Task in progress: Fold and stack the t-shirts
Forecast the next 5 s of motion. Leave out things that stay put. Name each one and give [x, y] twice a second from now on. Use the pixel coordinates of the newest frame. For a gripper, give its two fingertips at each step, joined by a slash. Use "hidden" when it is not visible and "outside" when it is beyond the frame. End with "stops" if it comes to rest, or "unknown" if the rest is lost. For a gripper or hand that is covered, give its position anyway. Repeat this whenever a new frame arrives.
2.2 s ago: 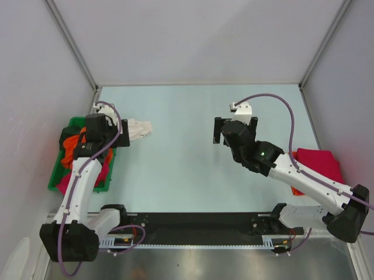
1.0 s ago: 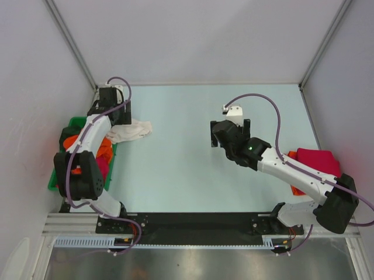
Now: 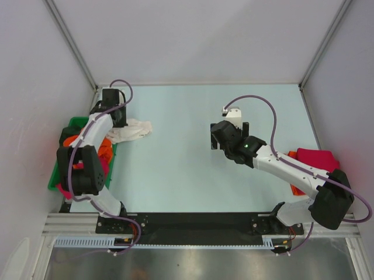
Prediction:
white t-shirt with dark green sleeves: [110, 132] [119, 128] [127, 123] [121, 119] [109, 108] [133, 107] [162, 134] [179, 172] stops
green plastic bin: [84, 155] [88, 154] [92, 154] [97, 153] [99, 153] [96, 153] [94, 153] [93, 153] [92, 153] [92, 153] [89, 153]
crumpled orange t-shirt: [87, 149] [94, 148] [101, 147] [104, 146] [103, 146] [106, 146] [109, 147] [109, 147] [109, 147] [108, 148] [103, 149]
crumpled magenta t-shirt: [84, 174] [86, 173] [88, 172] [91, 170] [92, 169] [90, 170] [89, 171] [89, 171] [89, 171] [88, 171] [86, 172]
robot's left gripper: [121, 125]/[121, 125] [138, 94]/[138, 94] [149, 99]/[149, 99] [100, 85]/[100, 85] [86, 66]/[86, 66] [113, 46]/[113, 46] [160, 83]/[160, 83] [159, 126]/[171, 134] [139, 128]/[155, 134] [143, 144]/[147, 145] [132, 142]/[134, 142]
robot's right gripper: [217, 139]/[238, 138] [212, 141]/[232, 140] [189, 136]/[208, 134] [189, 140]/[208, 137] [192, 142]/[210, 139] [194, 142]/[214, 139] [216, 133]/[237, 133] [218, 137]/[240, 137] [217, 141]/[239, 141] [215, 143]/[236, 143] [215, 144]/[236, 143]

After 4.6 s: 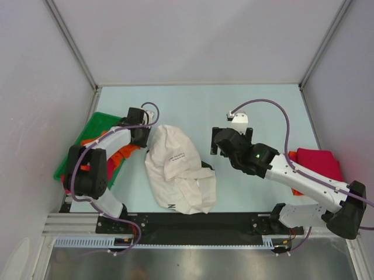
white t-shirt with dark green sleeves: [179, 171] [179, 171] [179, 171] [179, 171] [179, 171] [179, 171] [192, 165] [202, 162] [217, 160] [224, 160] [221, 162]
green plastic bin: [92, 153] [88, 153] [85, 154] stops
crumpled orange t-shirt: [108, 148] [102, 149] [98, 147] stops
robot's left gripper: [141, 144]/[144, 145] [128, 142]/[131, 142] [119, 136]/[129, 136] [118, 126]/[129, 128] [117, 138]/[129, 139] [117, 141]/[128, 142] [119, 137]/[129, 138] [133, 129]/[144, 130] [150, 133]/[159, 135] [158, 136]/[167, 139] [158, 146]/[166, 149]
robot's right gripper: [215, 143]/[236, 143] [215, 144]/[236, 144] [209, 150]/[229, 147] [187, 170]/[205, 163] [180, 168]/[193, 163] [185, 166]/[185, 166] [218, 107]/[218, 107] [245, 104]/[245, 104] [292, 105]/[292, 105] [295, 100]/[295, 100] [288, 108]/[288, 108]

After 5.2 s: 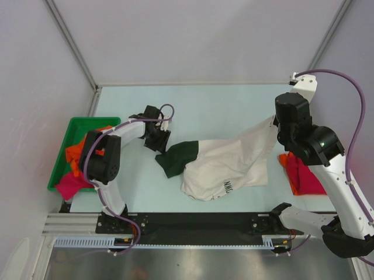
white t-shirt with dark green sleeves: [220, 163] [219, 164] [219, 164] [219, 164] [219, 164] [219, 164] [219, 164] [219, 164] [215, 154] [200, 125] [184, 117]
robot's left gripper: [157, 151]/[165, 153] [160, 156]/[160, 156] [155, 134]/[164, 137] [151, 160]/[158, 163] [151, 158]/[158, 161] [150, 159]/[156, 162] [153, 159]/[159, 163] [159, 161]/[161, 162] [158, 155]/[158, 155] [120, 59]/[120, 59] [80, 76]/[80, 76]
robot's right gripper: [287, 110]/[287, 110] [283, 112]/[283, 112] [280, 110]/[280, 110] [279, 112]/[279, 112] [278, 114]/[278, 114] [278, 114]/[278, 114] [277, 115]/[277, 115] [277, 116]/[277, 116] [276, 114]/[276, 114] [272, 71]/[272, 71] [292, 76]/[292, 76]

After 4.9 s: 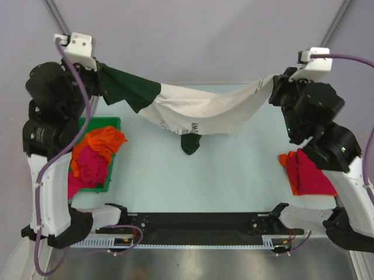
white t-shirt with dark green sleeves: [184, 106] [183, 142] [202, 151] stops
robot's left gripper: [101, 66]/[101, 66] [49, 86]/[49, 86] [120, 98]/[120, 98] [134, 110]/[134, 110] [136, 109]/[136, 109] [136, 111]/[136, 111] [137, 111]/[137, 111] [138, 112]/[138, 112] [138, 113]/[138, 113] stops
robot's right gripper: [277, 76]/[277, 76] [310, 68]/[310, 68] [278, 78]/[278, 78] [251, 91]/[251, 91] [250, 86]/[250, 86] [251, 91]/[254, 91] [250, 91]/[260, 94] [248, 133]/[253, 136] [250, 139]/[255, 142] [248, 140]/[252, 143] [250, 140]/[251, 140]

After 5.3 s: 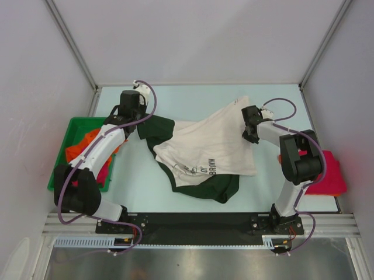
white t-shirt with dark green sleeves: [202, 152] [201, 144] [199, 134] [194, 123] [191, 119] [200, 119] [198, 115] [196, 121] [187, 93] [173, 84] [180, 117]
robot's left gripper: [138, 115]/[138, 115] [139, 113]/[139, 113] [131, 97]/[131, 97] [97, 69]/[97, 69] [58, 66]/[58, 66] [87, 74]/[87, 74] [88, 73]/[88, 73] [66, 66]/[66, 66] [111, 35]/[111, 35] [61, 43]/[61, 43] [42, 46]/[42, 46]
robot's right gripper: [250, 139]/[250, 139] [254, 105]/[254, 105] [268, 92]/[268, 92] [285, 78]/[285, 78] [304, 68]/[304, 68] [297, 55]/[297, 55] [288, 64]/[288, 64] [312, 61]/[312, 61] [263, 44]/[263, 44] [282, 52]/[282, 52] [302, 47]/[302, 47]

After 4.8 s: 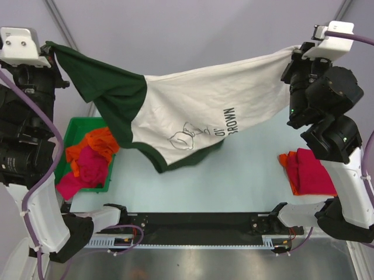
white t-shirt with dark green sleeves: [172, 103] [188, 131] [197, 146] [197, 144] [197, 146] [198, 146] [198, 146] [198, 146] [199, 144] [202, 134] [199, 123]
robot's left gripper: [49, 44]/[49, 44] [74, 65]/[74, 65] [123, 98]/[123, 98] [126, 81]/[127, 81] [116, 69]/[130, 71] [145, 102]/[156, 108] [159, 141]/[167, 147] [160, 159]/[165, 163] [159, 157]/[164, 160] [152, 134]/[158, 136] [147, 116]/[153, 118]
robot's right gripper: [298, 49]/[298, 49] [288, 62]/[288, 62] [254, 89]/[254, 89] [249, 84]/[249, 84] [243, 76]/[262, 79] [225, 115]/[229, 115] [217, 161]/[225, 160] [216, 169]/[224, 169] [206, 162]/[213, 162] [200, 144]/[207, 144] [197, 125]/[203, 125]

